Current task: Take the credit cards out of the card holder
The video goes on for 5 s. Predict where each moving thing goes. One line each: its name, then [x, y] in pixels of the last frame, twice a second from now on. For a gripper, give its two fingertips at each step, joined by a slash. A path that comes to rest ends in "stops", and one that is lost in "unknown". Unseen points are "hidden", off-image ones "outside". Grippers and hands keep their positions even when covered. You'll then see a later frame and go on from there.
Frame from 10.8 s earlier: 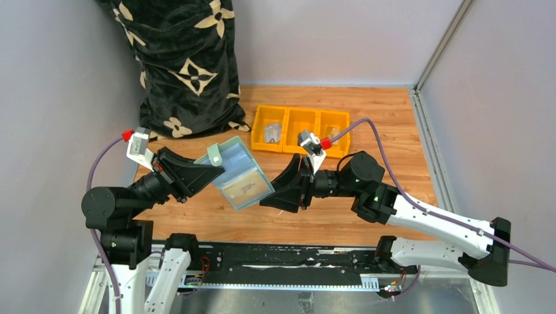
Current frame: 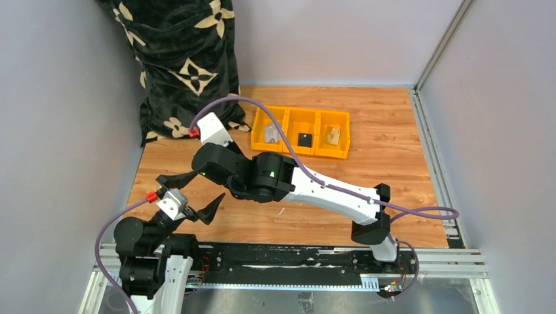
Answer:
teal card holder: hidden hidden hidden hidden hidden [211, 192] [221, 198] [230, 197] [235, 185] [237, 179] [238, 174]
robot's left gripper: [200, 170]/[224, 192] [188, 165]/[216, 182] [197, 170]/[222, 192] [181, 159]/[211, 175] [190, 168]/[206, 179] [207, 172]/[226, 200] [218, 189]/[227, 210] [225, 203]/[225, 204] [227, 188]/[227, 189] [229, 181]/[229, 181] [228, 180]/[228, 180]
robot's right gripper: [225, 155]/[226, 155] [233, 165]/[234, 165] [228, 160]/[229, 159] [207, 160]/[208, 160] [219, 176]/[220, 176] [229, 198]/[230, 196] [237, 195]/[238, 194] [238, 196]/[238, 195] [249, 199]/[249, 176] [264, 164]/[270, 142] [262, 160]/[271, 142]

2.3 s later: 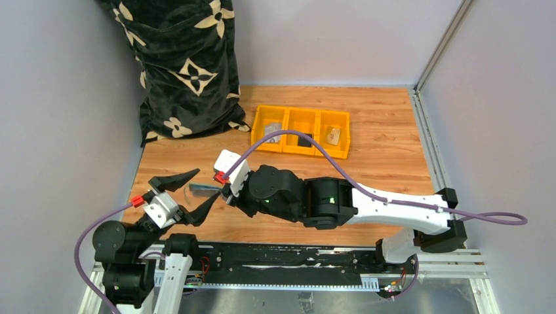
teal card holder: [207, 190] [217, 196] [227, 202] [234, 188] [237, 181] [238, 176] [238, 172] [234, 168] stops
gold card with black stripe: hidden hidden hidden [228, 190] [228, 184] [229, 180] [229, 175] [229, 171] stops
black card: hidden hidden hidden [253, 190] [253, 183] [253, 179] [254, 174] [251, 169] stops
robot's left gripper: [199, 170]/[219, 192] [216, 185]/[228, 211] [222, 200]/[224, 204] [227, 192]/[227, 193] [228, 185]/[228, 185] [228, 181]/[228, 181] [229, 177]/[229, 177] [230, 171]/[230, 171] stops
robot's right gripper: [225, 192]/[225, 191] [237, 194]/[237, 193] [236, 198]/[237, 197] [244, 199]/[245, 183] [260, 172]/[263, 150] [261, 165]/[268, 146] [281, 152]/[290, 134] [250, 172]/[253, 163] [245, 177]/[245, 170] [237, 177]/[237, 174] [238, 179]/[238, 177]

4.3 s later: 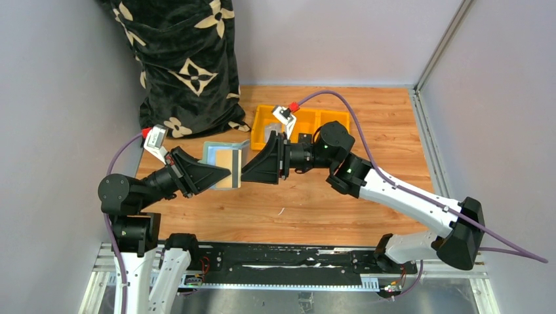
teal card holder: [225, 166] [229, 166] [234, 166] [234, 166] [232, 166] [228, 165] [228, 165] [230, 167] [232, 169] stops
gold card with black stripe: [228, 168] [228, 168] [228, 168] [229, 169] [237, 170] [252, 194] [270, 225] [276, 233] stops
black card: [245, 163] [249, 165] [252, 167] [253, 167] [253, 165] [248, 163] [247, 163] [248, 166] [250, 169] [252, 173] [252, 176]
robot's right gripper: [241, 177]/[241, 171] [237, 178]/[236, 176] [238, 179]/[238, 177] [236, 175]/[236, 175] [243, 175]/[243, 175] [245, 177]/[244, 174] [241, 174]/[241, 174] [260, 172]/[263, 163] [259, 177]/[259, 170] [263, 174]/[262, 171] [256, 188]/[253, 180]

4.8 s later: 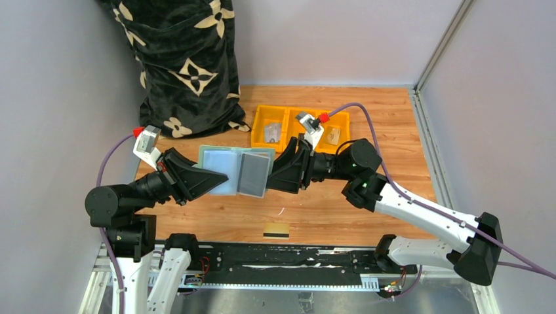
teal card holder: [235, 171] [236, 173] [228, 171] [217, 169] [216, 173] [225, 186] [233, 196] [236, 182] [237, 165] stops
black card: [253, 174] [251, 178] [237, 178] [223, 175] [218, 179] [220, 192] [223, 200] [224, 187] [227, 170] [230, 171] [231, 172]
robot's left gripper: [227, 174]/[227, 174] [226, 175]/[226, 175] [221, 166]/[226, 178] [217, 173]/[229, 194] [213, 174]/[222, 187] [213, 173]/[224, 193] [221, 186]/[224, 201] [225, 184]/[226, 185] [228, 168]/[228, 169] [231, 170]/[231, 171] [233, 171]/[233, 172]
robot's right gripper: [259, 183]/[257, 177] [246, 187]/[246, 179] [239, 180]/[239, 179] [236, 171]/[238, 170] [244, 181]/[244, 179] [245, 204]/[246, 202] [246, 203]/[246, 201] [246, 195]/[249, 179] [275, 155]/[284, 144] [247, 175]/[250, 169] [241, 181]/[242, 176]

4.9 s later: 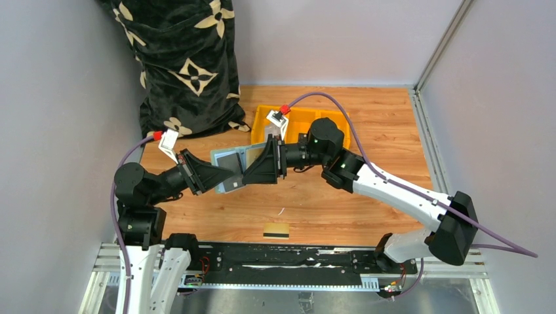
black card: [231, 172] [231, 174] [234, 175] [234, 175] [233, 176] [234, 176] [235, 175] [235, 174] [236, 174] [239, 172] [242, 170]
robot's right gripper: [242, 181]/[243, 175] [238, 180]/[238, 179] [241, 180]/[241, 180] [244, 182]/[244, 180] [243, 179]/[243, 178] [246, 178]/[246, 178] [246, 178]/[246, 178] [247, 177]/[246, 176] [245, 176]/[244, 174] [243, 174]/[243, 174] [258, 166]/[258, 166]

